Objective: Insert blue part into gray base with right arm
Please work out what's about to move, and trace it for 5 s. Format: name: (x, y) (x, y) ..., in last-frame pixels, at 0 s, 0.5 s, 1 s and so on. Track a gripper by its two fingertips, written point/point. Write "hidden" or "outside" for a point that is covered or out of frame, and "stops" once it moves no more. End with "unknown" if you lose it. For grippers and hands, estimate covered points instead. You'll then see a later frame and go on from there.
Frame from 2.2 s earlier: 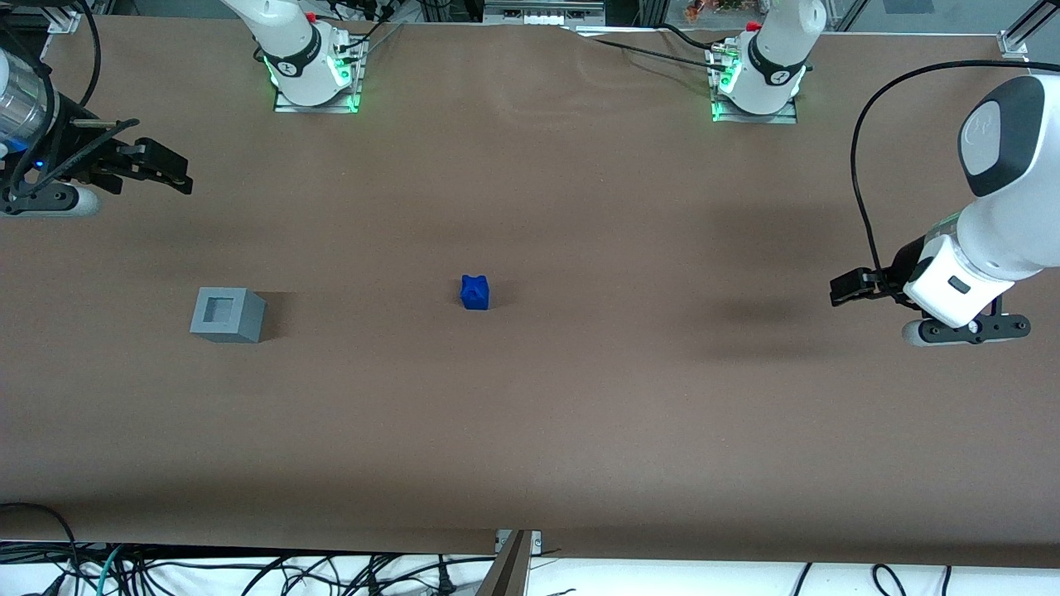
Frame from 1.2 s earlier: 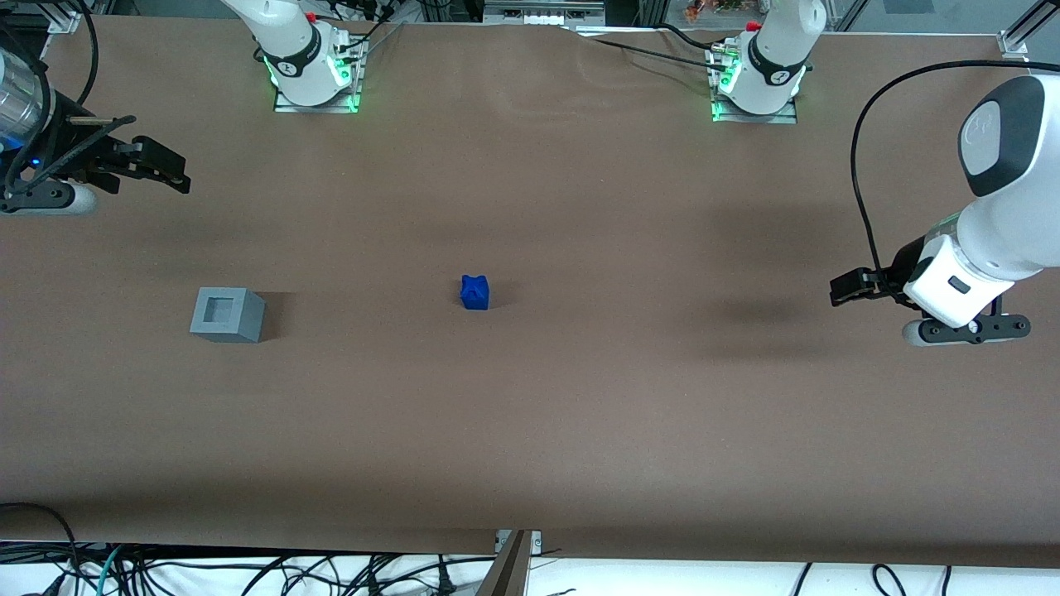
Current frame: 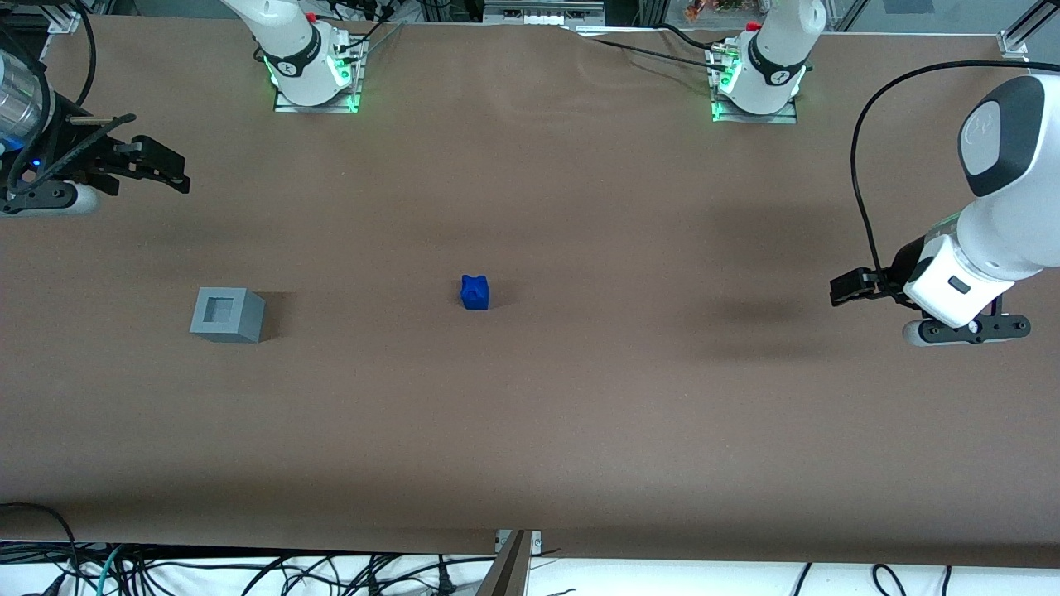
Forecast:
gripper: (120, 189)/(185, 187) (145, 190)/(209, 186) (234, 184)/(297, 182) (342, 178)/(403, 180) (415, 166)/(475, 167) (425, 208)/(481, 202) (431, 259)/(483, 252) (441, 283)/(488, 277) (448, 287)/(493, 287) stops

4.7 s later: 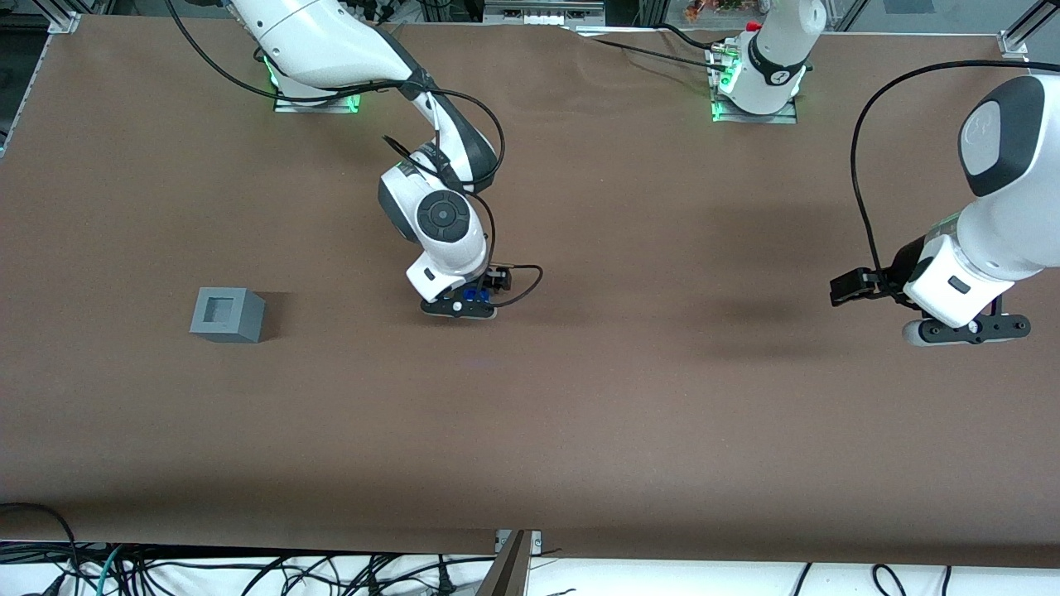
blue part: (475, 293) (475, 293) (475, 293) (475, 293) (472, 293) (466, 292) (431, 287) (348, 279) (263, 272) (209, 264) (175, 274)
gripper: (454, 285)/(495, 289) (457, 286)/(494, 290) (459, 287)/(491, 290) (462, 288)/(489, 291) (464, 289)/(487, 291) (462, 291)/(486, 294) (421, 280)/(447, 281) (326, 274)/(355, 272) (229, 269)/(260, 266) (189, 257)/(221, 253) (151, 270)/(182, 265)

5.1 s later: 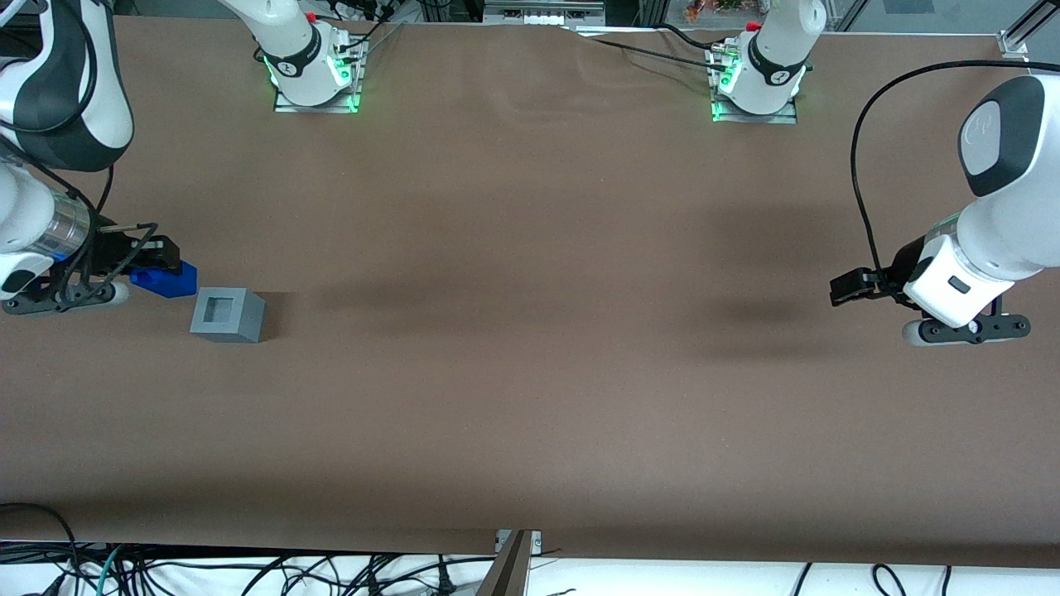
blue part: (166, 278) (167, 290) (181, 301) (185, 303) (196, 306) (203, 306) stops
gripper: (147, 274)/(178, 270) (150, 285)/(179, 281) (164, 297)/(192, 293) (170, 298)/(196, 295) (179, 303)/(205, 300) (187, 301)/(212, 298) (187, 301)/(212, 298) (188, 300)/(213, 298) (191, 301)/(216, 299) stops

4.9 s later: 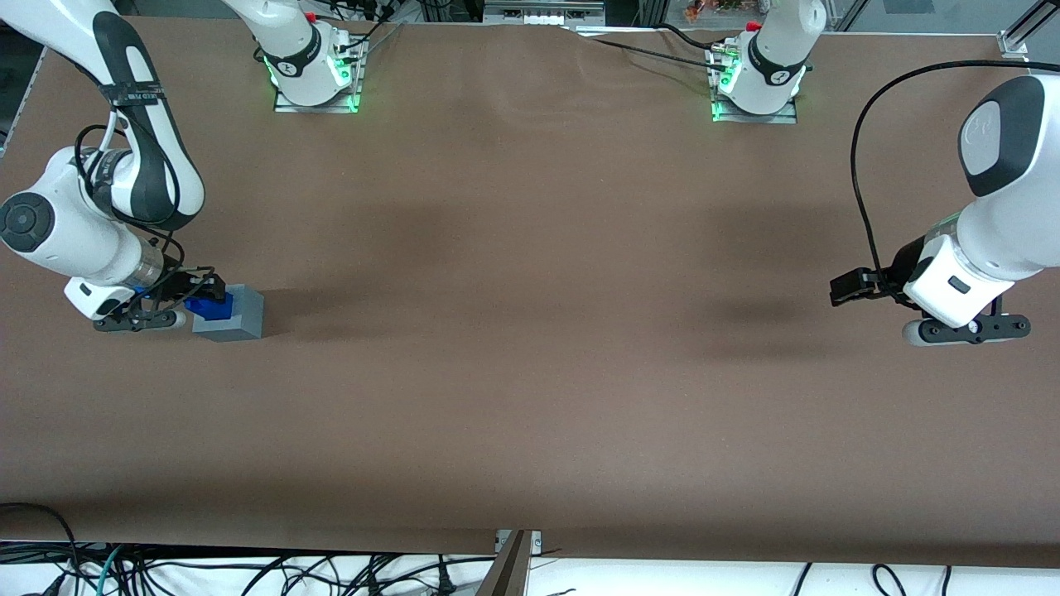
gripper: (197, 301)/(222, 299) (188, 302)/(227, 299) (174, 305)/(221, 301) (162, 265)/(215, 260) (128, 229)/(188, 223) (122, 203)/(185, 196) (116, 199)/(180, 192) (117, 200)/(181, 193) (110, 200)/(175, 193) stops

